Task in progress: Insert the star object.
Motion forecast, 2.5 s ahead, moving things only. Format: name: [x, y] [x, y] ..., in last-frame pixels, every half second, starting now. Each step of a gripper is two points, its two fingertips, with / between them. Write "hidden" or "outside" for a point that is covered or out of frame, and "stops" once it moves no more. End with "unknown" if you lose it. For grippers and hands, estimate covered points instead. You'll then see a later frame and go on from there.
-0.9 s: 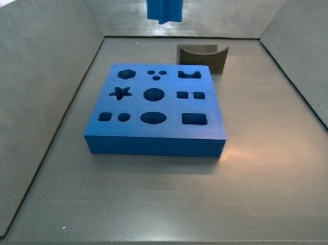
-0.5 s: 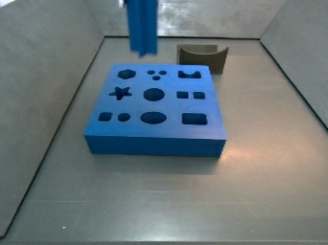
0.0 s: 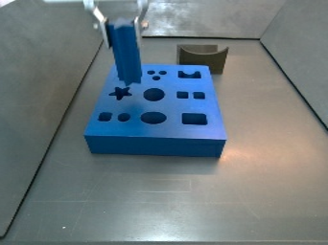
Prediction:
blue star peg: [126, 53] [122, 69] [119, 71] [116, 71] [110, 77] [119, 89]
robot gripper: [109, 48]/[139, 47] [106, 64]/[134, 63] [103, 67]/[130, 65] [101, 67]/[129, 65] [96, 75]/[124, 73] [106, 88]/[133, 86]

